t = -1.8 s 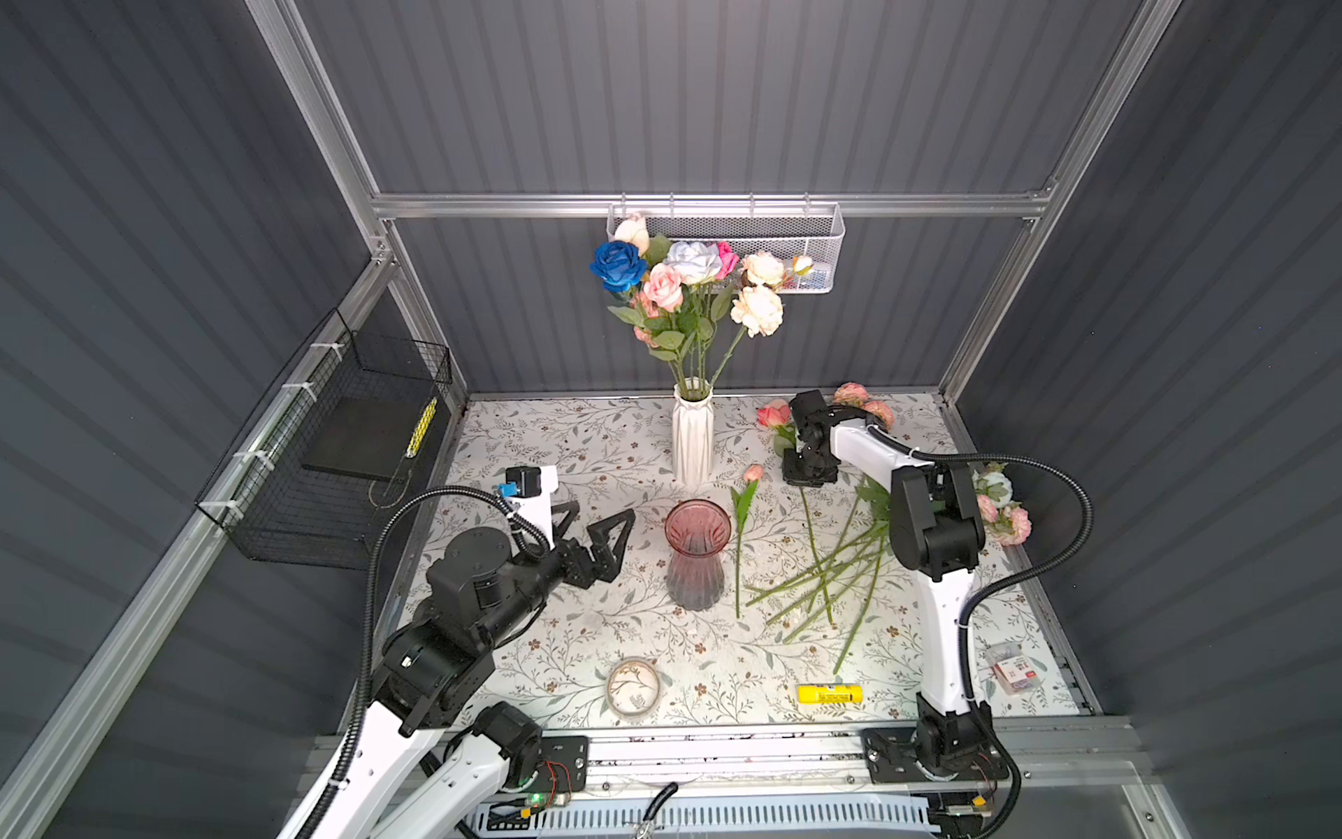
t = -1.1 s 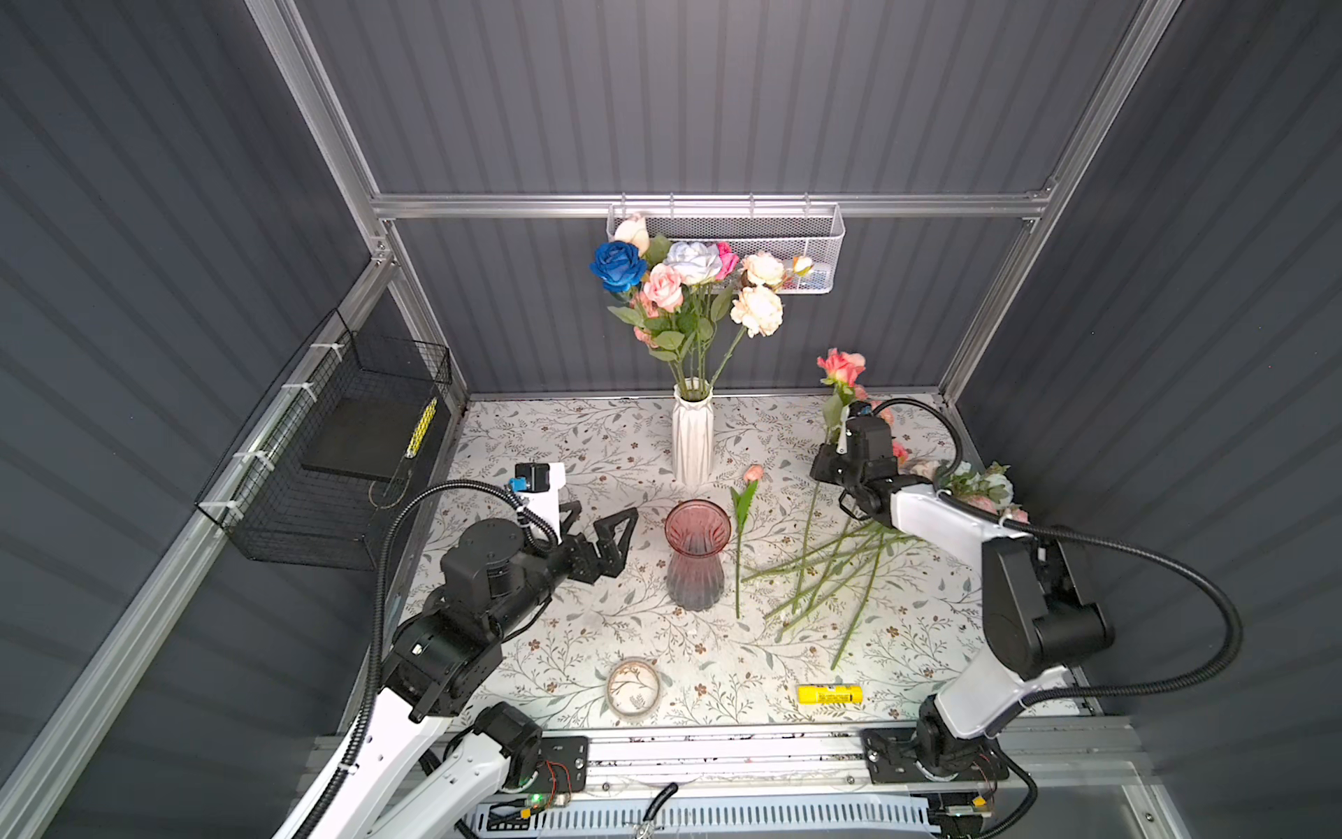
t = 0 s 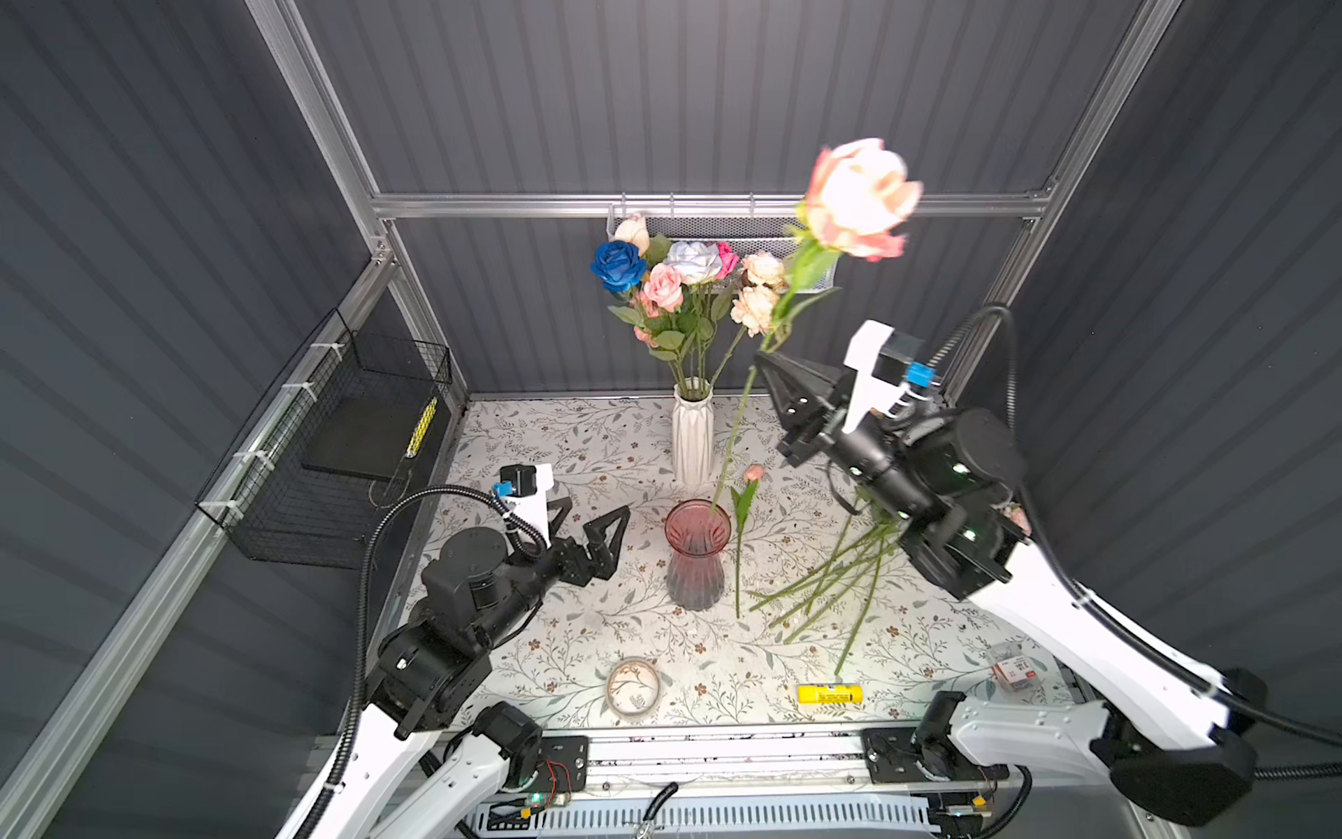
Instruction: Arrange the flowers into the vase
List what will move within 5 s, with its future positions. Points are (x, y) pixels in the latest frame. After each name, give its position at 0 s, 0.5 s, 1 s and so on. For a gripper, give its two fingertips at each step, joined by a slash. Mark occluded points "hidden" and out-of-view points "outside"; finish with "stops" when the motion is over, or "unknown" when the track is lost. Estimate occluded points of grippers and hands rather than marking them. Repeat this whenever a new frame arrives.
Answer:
coral pink rose: (807, 304) (700, 399) (702, 419) stops
cream white rose: (866, 541) (866, 541) (866, 541) (866, 541) (866, 541) (866, 541) (870, 503) (874, 428) (746, 361) (671, 386) (648, 428)
right gripper: (755, 352)/(759, 359) (686, 428)/(690, 434) (717, 466)/(753, 440) (803, 486)/(833, 488) (853, 539)/(872, 550) (853, 539)/(866, 547) (858, 516)/(864, 522) (851, 460)/(857, 465) (751, 421)/(756, 426) (690, 443)/(704, 436) (725, 489)/(757, 459)

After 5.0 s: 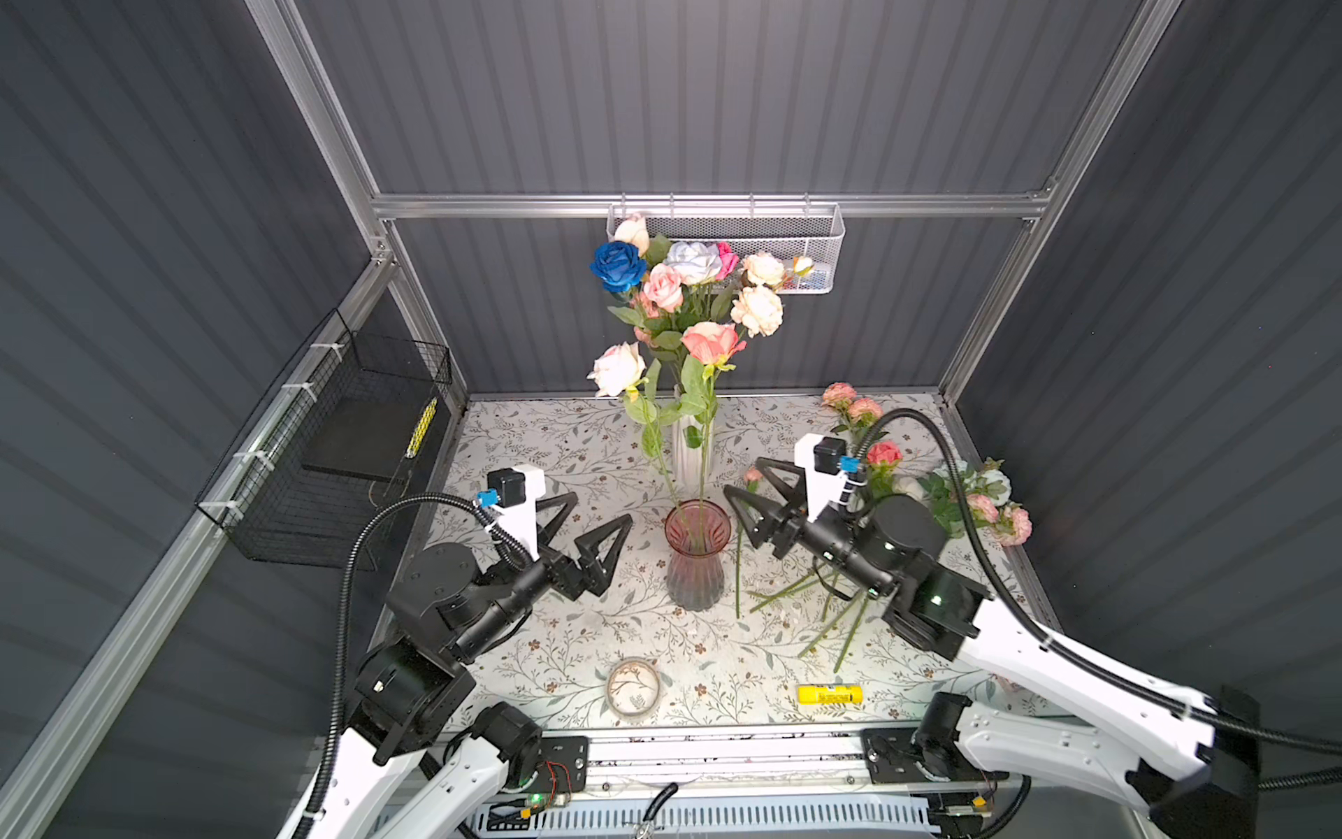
pale blue flower spray: (918, 535) (918, 535) (918, 535) (918, 535) (918, 535) (918, 535) (918, 533) (924, 504) (890, 435) (747, 388) (673, 354)
left gripper: (577, 495)/(631, 516) (577, 499)/(629, 522) (577, 507)/(631, 530) (574, 511)/(628, 534) (574, 512)/(628, 535) (576, 510)/(629, 535) (577, 510)/(629, 535) (573, 504)/(629, 528) (616, 491)/(658, 537) (674, 486)/(694, 532) (702, 495)/(709, 513)
right gripper: (725, 489)/(757, 459) (843, 518)/(862, 510) (874, 537)/(895, 547) (890, 536)/(911, 554) (892, 527)/(910, 545) (893, 521)/(908, 536) (891, 518)/(901, 528) (897, 496)/(903, 503) (865, 451)/(869, 457) (749, 440)/(753, 447) (683, 433)/(687, 440)

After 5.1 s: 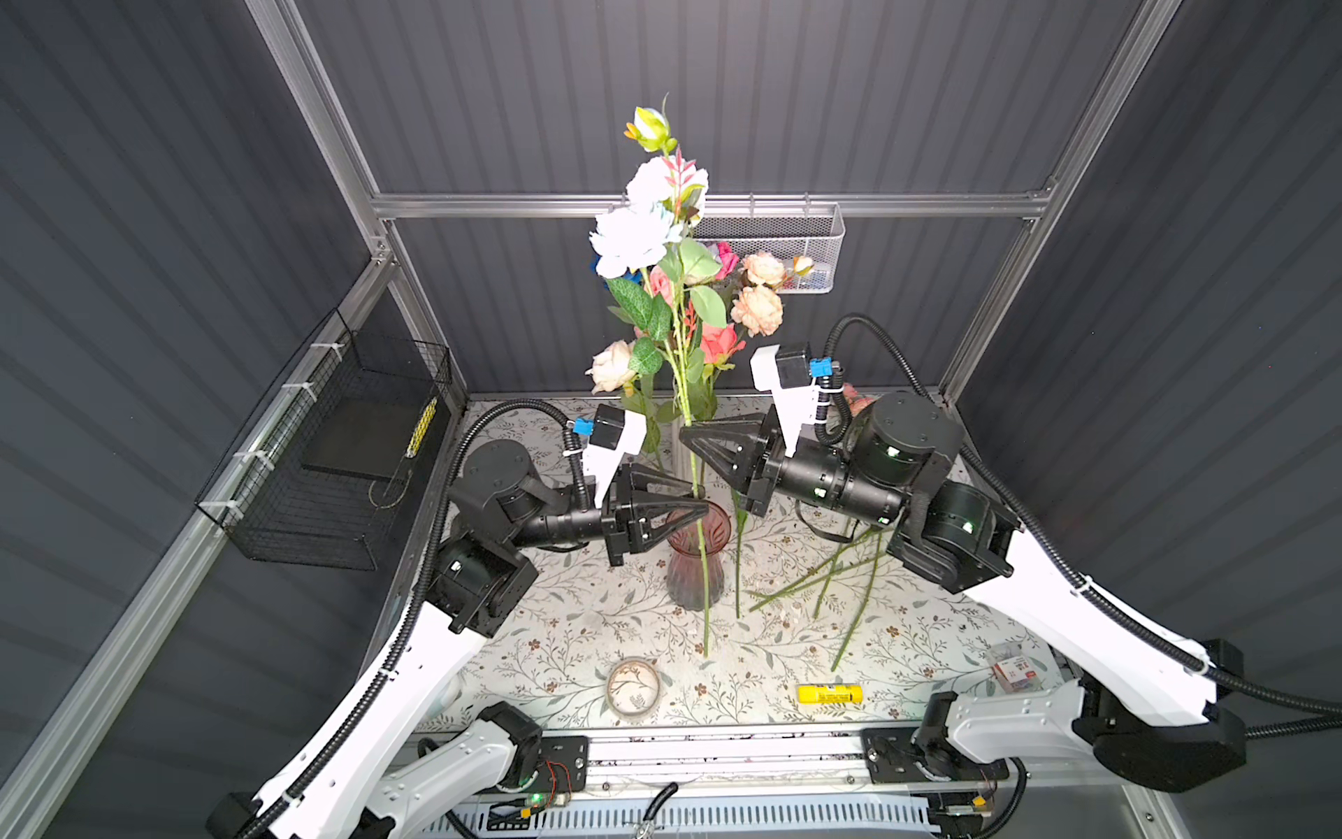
pale blue flower spray: (671, 350) (652, 309) (665, 307) (643, 374) (632, 396) stops
coral pink rose: (870, 541) (870, 541) (870, 541) (870, 541) (870, 541) (870, 541) (870, 541) (870, 541) (890, 485) (864, 397) (721, 415)
left gripper: (702, 497)/(709, 510) (700, 466)/(702, 472) (700, 434)/(702, 441) (663, 435)/(694, 454) (611, 429)/(661, 464) (586, 476)/(637, 514) (571, 492)/(622, 530) (564, 495)/(617, 531) (568, 494)/(620, 530) (598, 478)/(645, 527) (654, 471)/(680, 514)
right gripper: (679, 432)/(684, 438) (719, 475)/(745, 444) (793, 489)/(824, 459) (790, 496)/(827, 468) (829, 491)/(853, 482) (866, 539)/(887, 544) (864, 547)/(887, 557) (862, 561)/(879, 570) (868, 534)/(876, 540) (830, 490)/(835, 496) (735, 524)/(740, 531)

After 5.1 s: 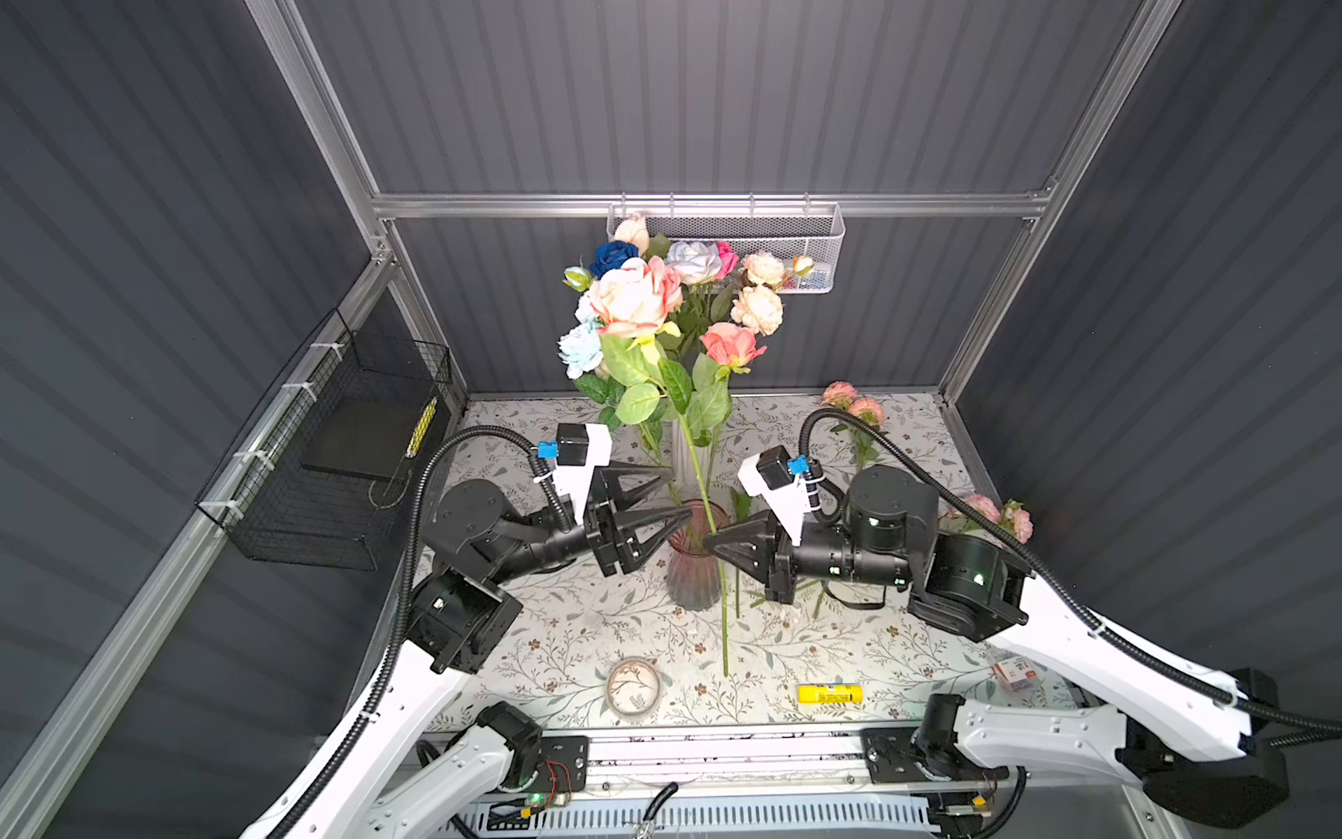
peach flower spray: (851, 482) (851, 482) (851, 482) (851, 482) (851, 482) (851, 482) (851, 482) (851, 482) (851, 482) (843, 478) (869, 394)
left gripper: (671, 470)/(690, 510) (694, 482)/(696, 489) (692, 464)/(702, 474) (682, 445)/(703, 459) (667, 434)/(698, 453) (627, 454)/(666, 484) (586, 474)/(634, 514) (561, 489)/(613, 535) (558, 495)/(610, 539) (560, 495)/(612, 539) (567, 485)/(619, 529)
right gripper: (705, 541)/(709, 547) (684, 547)/(688, 554) (714, 554)/(733, 526) (755, 552)/(781, 519) (792, 547)/(823, 515) (812, 536)/(840, 520) (831, 525)/(856, 525) (841, 513)/(864, 524) (835, 501)/(858, 512) (835, 497)/(845, 503) (846, 466)/(852, 471)

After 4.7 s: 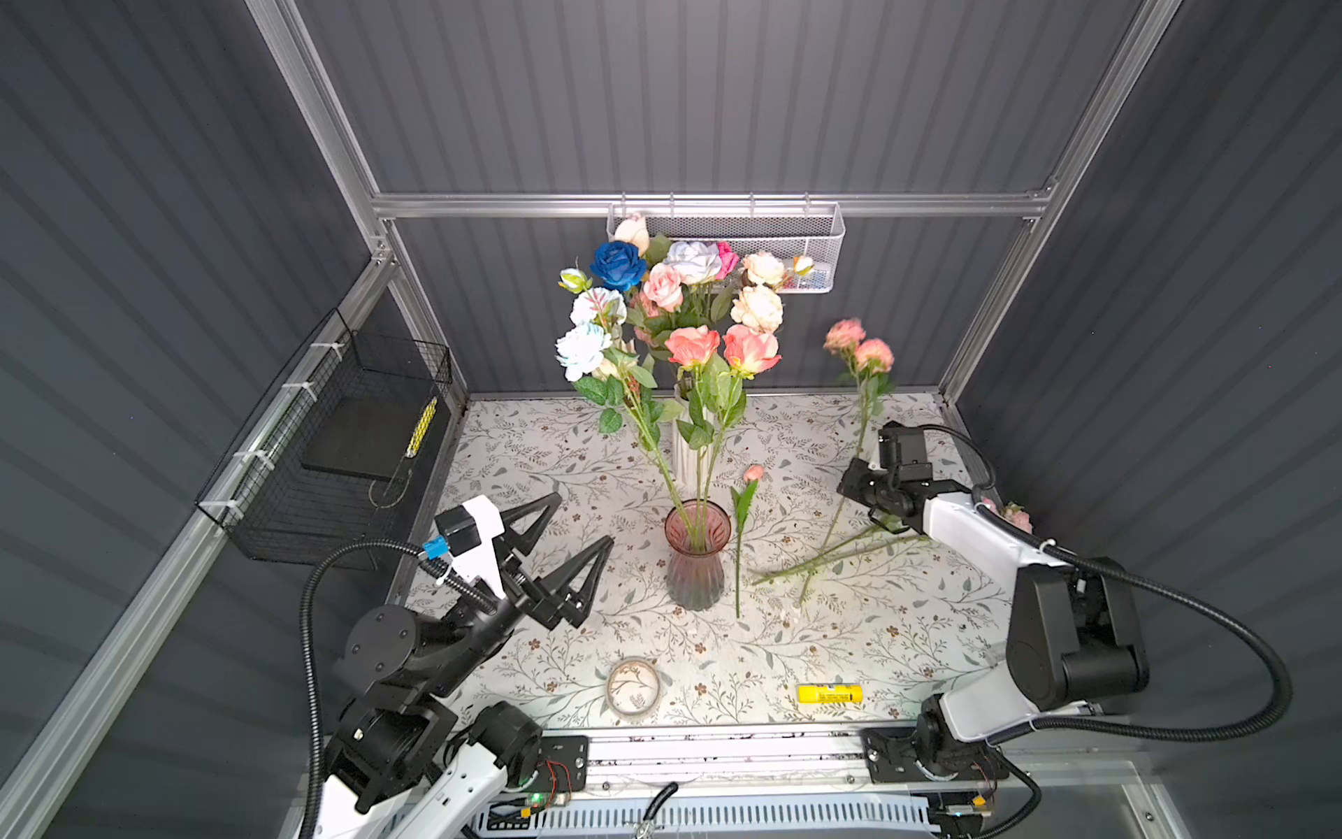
peach flower spray: (851, 440) (882, 362) (837, 326) (697, 364) (651, 392) (624, 339) (674, 374) (741, 406) (792, 417) stops
left gripper: (560, 495)/(612, 537) (572, 479)/(624, 524) (614, 462)/(656, 511) (687, 449)/(707, 491) (707, 455)/(714, 467) (709, 420)/(711, 428) (710, 423)/(713, 431) (671, 402)/(698, 422) (599, 401)/(659, 438) (578, 468)/(631, 498) (566, 496)/(616, 521)
right gripper: (841, 485)/(847, 489) (850, 454)/(856, 459) (816, 455)/(822, 460) (728, 505)/(732, 511) (709, 524)/(713, 530) (732, 532)/(746, 507) (773, 533)/(791, 505) (796, 535)/(819, 505) (786, 551)/(818, 519) (799, 568)/(829, 548) (851, 561)/(871, 564)

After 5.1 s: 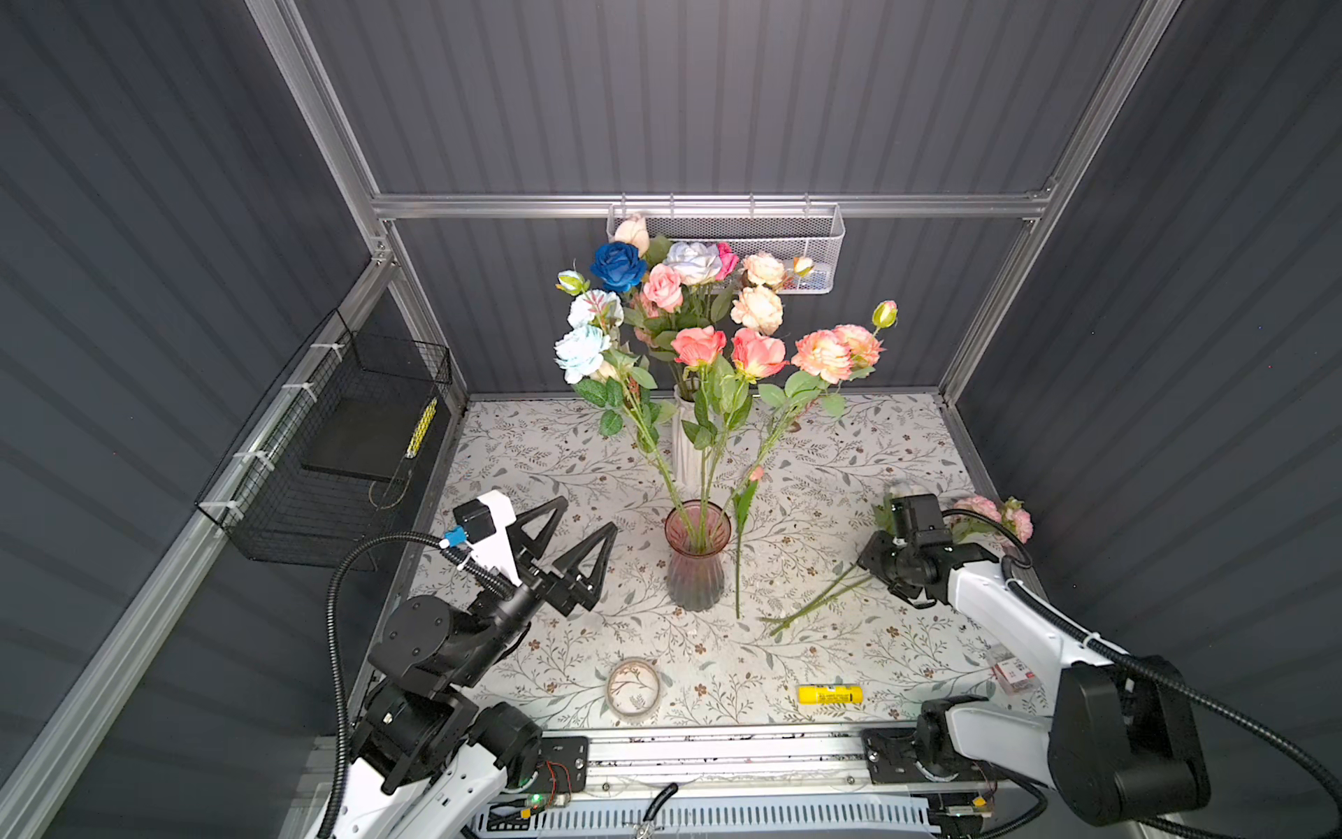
light pink flower spray: (920, 552) (920, 552) (920, 528) (927, 482) (911, 429) (847, 384) (759, 352) (672, 321) (700, 305) (730, 350) (749, 389)
left gripper: (564, 499)/(614, 524) (557, 505)/(608, 530) (546, 505)/(599, 531) (543, 495)/(598, 524) (604, 472)/(645, 519) (668, 454)/(692, 506) (683, 444)/(696, 476) (697, 434)/(701, 446) (716, 399)/(718, 407) (706, 402)/(725, 424) (648, 384)/(702, 430)
right gripper: (860, 558)/(879, 568) (872, 553)/(886, 564) (881, 538)/(891, 545) (890, 509)/(896, 513) (868, 496)/(875, 496) (819, 507)/(830, 498) (773, 519)/(785, 500) (726, 530)/(741, 503) (779, 530)/(790, 505) (808, 532)/(824, 502) (802, 540)/(828, 503)

